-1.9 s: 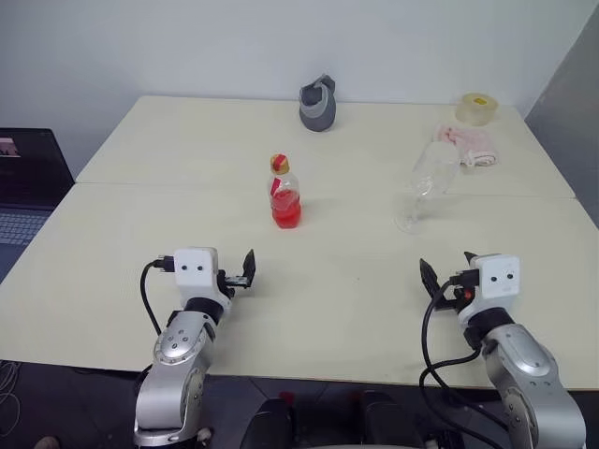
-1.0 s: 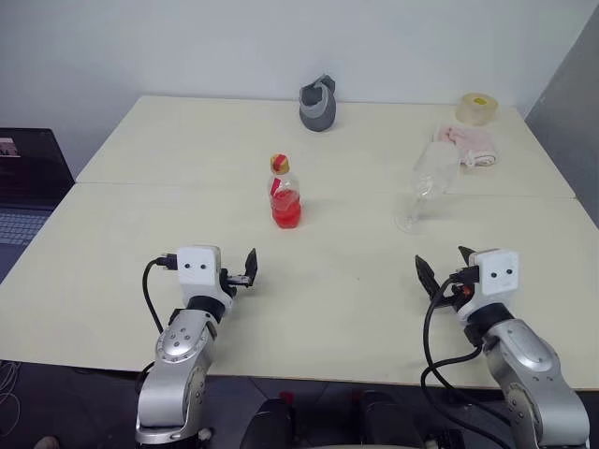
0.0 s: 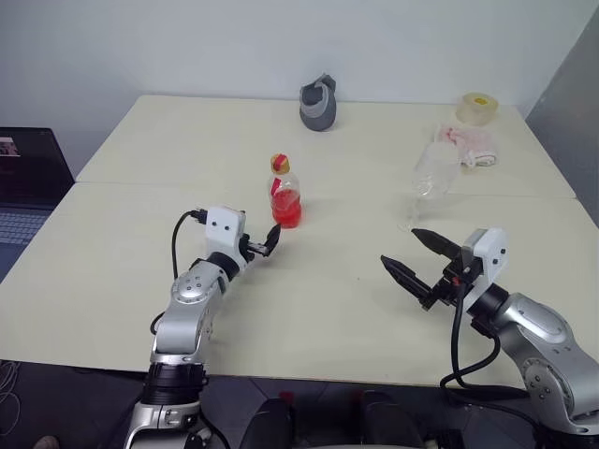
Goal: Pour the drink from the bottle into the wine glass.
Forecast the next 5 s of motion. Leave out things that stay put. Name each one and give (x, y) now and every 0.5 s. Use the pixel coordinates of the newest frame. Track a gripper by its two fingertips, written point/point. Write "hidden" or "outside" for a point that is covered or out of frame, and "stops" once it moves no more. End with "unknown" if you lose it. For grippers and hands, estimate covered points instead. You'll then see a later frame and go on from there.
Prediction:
plastic bottle with red drink: (285, 194) (285, 194) (285, 194) (285, 194) (292, 197) (300, 200) (315, 203) (331, 205) (336, 206) (330, 207) (317, 217)
yellow bottle cap with red tape: (280, 164) (280, 164) (280, 164) (280, 164) (288, 166) (296, 168) (314, 171) (331, 172) (336, 171) (329, 173) (310, 178)
left gripper: (241, 211)/(280, 223) (254, 198)/(289, 210) (268, 193)/(303, 204) (274, 187)/(310, 196) (283, 188)/(316, 199) (291, 189)/(323, 201) (308, 190)/(338, 205) (327, 193)/(356, 209) (332, 194)/(362, 210) (326, 195)/(355, 212) (314, 204)/(345, 224)
right gripper: (381, 255)/(411, 229) (384, 246)/(416, 221) (387, 241)/(420, 217) (389, 240)/(422, 216) (375, 227)/(407, 202) (360, 214)/(393, 189) (339, 193)/(371, 171) (324, 180)/(355, 157) (320, 171)/(341, 155) (316, 169)/(327, 157) (298, 180)/(300, 160)

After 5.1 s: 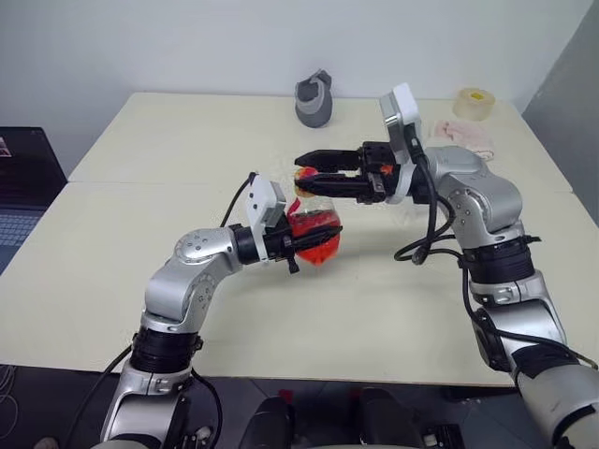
plastic bottle with red drink: (314, 219) (299, 217) (309, 198) (315, 192) (315, 195) (300, 214) (296, 208) (293, 197) (304, 188) (310, 189) (311, 200)
yellow bottle cap with red tape: (306, 180) (288, 178) (301, 161) (309, 156) (310, 160) (289, 178) (284, 171) (282, 160) (295, 152) (302, 152) (303, 165)
left gripper: (312, 206)/(343, 227) (296, 203)/(328, 221) (304, 186)/(335, 200) (310, 180)/(340, 194) (310, 181)/(341, 196) (299, 201)/(329, 220) (292, 195)/(324, 212) (288, 183)/(319, 199) (299, 177)/(329, 191) (306, 178)/(337, 192) (304, 188)/(335, 204)
right gripper: (294, 182)/(294, 161) (323, 200)/(327, 158) (302, 168)/(326, 137) (287, 161)/(320, 134) (293, 154)/(305, 142) (275, 176)/(279, 159) (292, 185)/(297, 149) (296, 178)/(310, 135) (278, 154)/(307, 120) (271, 150)/(300, 115) (290, 169)/(316, 128)

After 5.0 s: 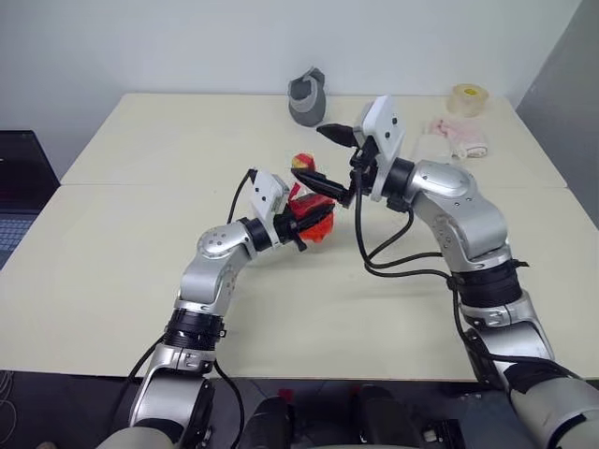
right gripper: (290, 169)/(316, 128) (320, 181)/(343, 142) (299, 186)/(323, 146) (279, 181)/(303, 142) (277, 181)/(301, 142) (289, 182)/(313, 143) (289, 175)/(314, 138) (284, 166)/(310, 131) (281, 160)/(308, 125) (318, 171)/(344, 135) (314, 182)/(338, 145)

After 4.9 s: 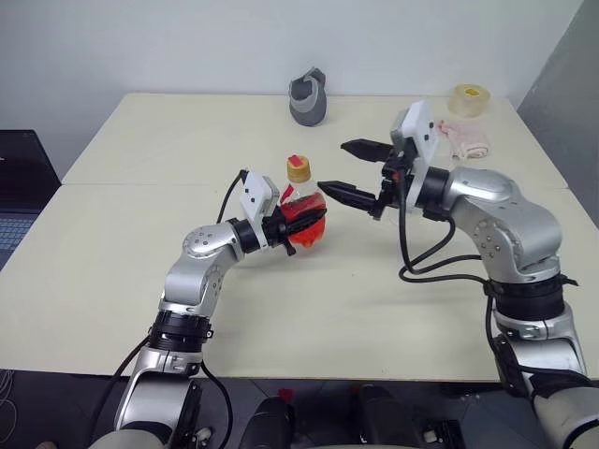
plastic bottle with red drink: (302, 203) (302, 203) (302, 202) (302, 203) (305, 204) (306, 205) (305, 205) (306, 208) (306, 212) (306, 215) (316, 212)
yellow bottle cap with red tape: (299, 168) (298, 167) (298, 166) (298, 167) (301, 167) (301, 167) (300, 167) (302, 166) (358, 194) (415, 223) (439, 246)
left gripper: (297, 192)/(328, 209) (297, 191)/(328, 208) (297, 191)/(328, 208) (297, 192)/(328, 208) (299, 193)/(330, 209) (299, 194)/(330, 211) (299, 195)/(330, 212) (300, 197)/(331, 215) (300, 200)/(331, 218) (300, 202)/(331, 220) (311, 200)/(341, 219)
right gripper: (317, 183)/(341, 146) (300, 175)/(325, 139) (284, 167)/(310, 133) (315, 176)/(340, 142) (285, 174)/(310, 140) (275, 171)/(295, 144) (275, 169)/(288, 149) (276, 166)/(285, 154) (334, 193)/(345, 183) (393, 219)/(405, 212) (427, 238)/(443, 231)

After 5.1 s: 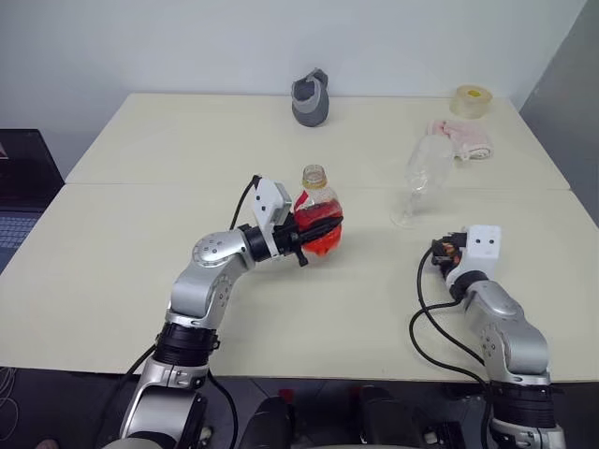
plastic bottle with red drink: (318, 211) (317, 210) (285, 199) (233, 189) (201, 187) (205, 194) stops
left gripper: (314, 199)/(343, 218) (313, 198)/(343, 216) (275, 188)/(307, 200) (220, 181)/(252, 185) (184, 179)/(216, 179) (187, 186)/(226, 187) (184, 200)/(229, 202) (184, 218)/(229, 221) (250, 228)/(285, 246) (286, 229)/(312, 259) (282, 223)/(307, 253)
right gripper: (432, 241)/(449, 235) (426, 237)/(472, 228) (387, 250)/(419, 225) (333, 236)/(362, 206) (289, 223)/(315, 190) (300, 211)/(328, 181) (306, 214)/(333, 186) (312, 220)/(339, 192) (364, 227)/(398, 209) (391, 216)/(434, 208) (390, 200)/(433, 194)

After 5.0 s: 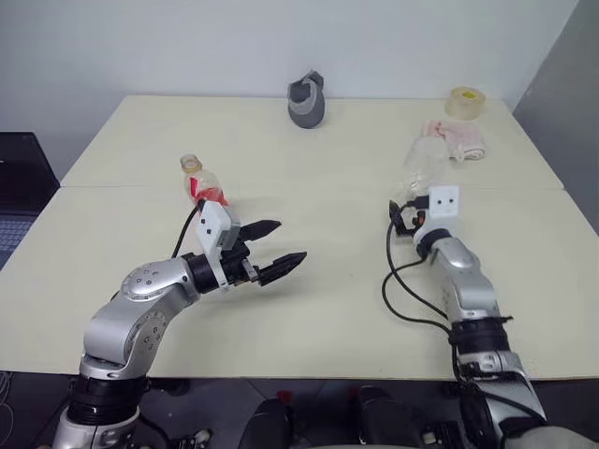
plastic bottle with red drink: (209, 192) (209, 192) (209, 192) (209, 192) (209, 192) (209, 192) (209, 192) (212, 191) (216, 191) stops
clear wine glass: (421, 180) (419, 179) (419, 169) (328, 170) (323, 198) (321, 199) (323, 199) (326, 199) (330, 200) stops
left gripper: (282, 223)/(307, 253) (279, 217)/(305, 246) (278, 218)/(304, 248) (227, 246)/(264, 265) (221, 260)/(261, 278) (224, 245)/(262, 264) (225, 236)/(263, 254) (188, 233)/(230, 242) (179, 214)/(222, 224) (188, 204)/(229, 214) (200, 195)/(241, 205)
right gripper: (390, 200)/(433, 194) (396, 191)/(423, 188) (402, 185)/(416, 183) (307, 183)/(328, 179) (307, 208)/(326, 199) (299, 210)/(324, 187) (310, 223)/(338, 203) (346, 242)/(373, 216) (349, 257)/(371, 221) (348, 258)/(370, 219) (347, 251)/(370, 214)

